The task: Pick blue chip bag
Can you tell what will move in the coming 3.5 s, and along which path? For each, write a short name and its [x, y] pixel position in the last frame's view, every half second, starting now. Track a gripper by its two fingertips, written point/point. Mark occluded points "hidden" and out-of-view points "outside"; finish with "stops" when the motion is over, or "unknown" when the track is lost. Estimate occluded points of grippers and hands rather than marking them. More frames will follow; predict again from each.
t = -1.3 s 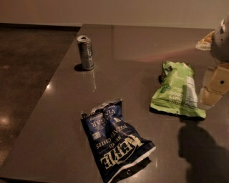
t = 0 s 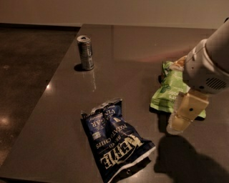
blue chip bag: [115, 139] [115, 139] [115, 139] [113, 136] [111, 133] [112, 128] [118, 117] [124, 107]
robot gripper: [170, 67]/[172, 132] [152, 79]/[150, 148] [137, 89]/[132, 159] [130, 100]/[127, 156] [124, 110]/[121, 152] [121, 114]/[120, 145] [127, 107]/[126, 129] [134, 100]/[133, 114]

